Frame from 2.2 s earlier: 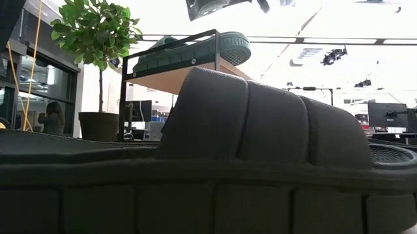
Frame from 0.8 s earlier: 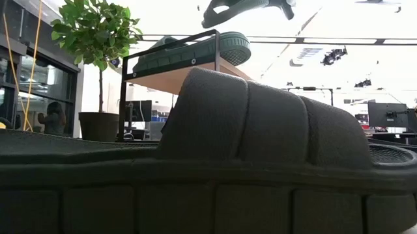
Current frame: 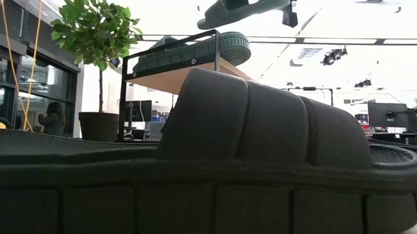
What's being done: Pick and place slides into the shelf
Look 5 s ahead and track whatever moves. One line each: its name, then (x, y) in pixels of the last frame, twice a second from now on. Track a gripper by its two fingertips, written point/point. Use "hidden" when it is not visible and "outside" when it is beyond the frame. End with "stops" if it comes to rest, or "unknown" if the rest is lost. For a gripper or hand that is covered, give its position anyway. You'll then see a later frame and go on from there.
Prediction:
green slide sandal: (242, 11) (238, 20) (230, 36) (227, 47) (226, 56) (225, 59) (225, 60) (225, 61) (229, 70) stops
robot's right gripper: (257, 7)/(258, 12) (253, 17)/(254, 22) (242, 35)/(244, 40) (242, 42)/(244, 47) (238, 57)/(240, 60) (238, 57)/(239, 61) (237, 58)/(239, 62) (236, 57)/(239, 65) (239, 62)/(245, 73) (240, 67)/(245, 76) (244, 72)/(245, 73)

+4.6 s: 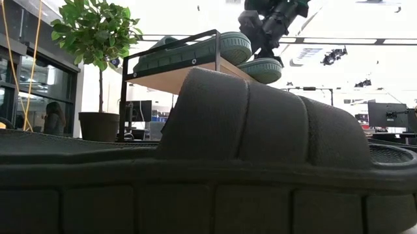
green slide sandal: (231, 73) (231, 73) (231, 73) (231, 73) (230, 72) (228, 72) (227, 71) (225, 71) stops
robot's right gripper: (240, 66)/(246, 74) (243, 72)/(244, 73) (243, 78)/(243, 78) (237, 81)/(237, 81) (227, 79)/(227, 79) (226, 79)/(226, 79) (234, 85)/(234, 85) (227, 78)/(227, 78) (230, 82)/(230, 82) (279, 63)/(279, 63) (282, 69)/(282, 69)

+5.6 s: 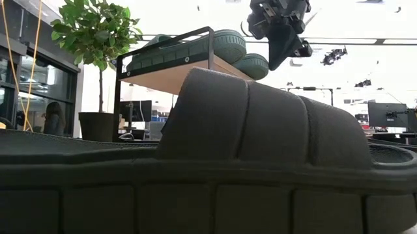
robot's right gripper: (272, 70)/(272, 70) (282, 76)/(282, 76) (243, 69)/(243, 69) (224, 81)/(224, 81) (210, 81)/(210, 81) (215, 83)/(215, 83) (257, 43)/(258, 44) outside/(305, 10) outside outside outside

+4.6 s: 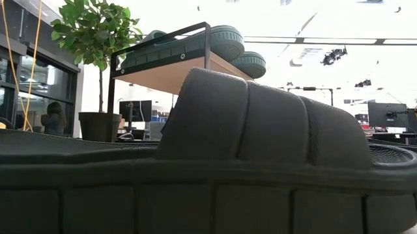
black slide sandal: (388, 147) (388, 147) (388, 147) (388, 147) (388, 147) (388, 147) (388, 147) (388, 147) (390, 146) (399, 144) (409, 118)

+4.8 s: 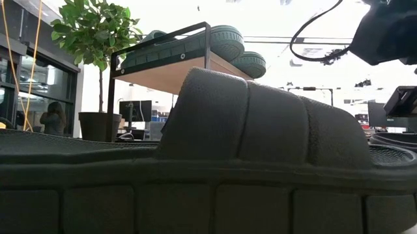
black slide sandal: (407, 142) (413, 83) hidden hidden hidden hidden (297, 16) (282, 20) (264, 5) (263, 13) (263, 21)
robot's right gripper: outside outside outside outside outside outside (300, 9)/(300, 9) (287, 7)/(287, 7) outside (262, 13)/(262, 13) (257, 15)/(257, 15)

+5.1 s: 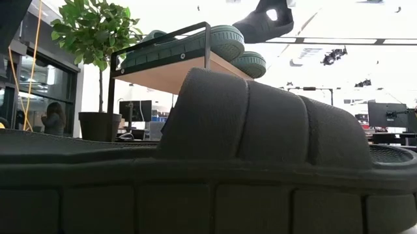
black slide sandal: (263, 23) (262, 14) (262, 3) hidden (261, 0) (250, 0) (249, 1) (248, 1) (246, 1) (242, 1) (240, 2)
robot's right gripper: (256, 14)/(256, 14) (256, 6)/(256, 6) outside outside outside outside outside outside outside outside outside

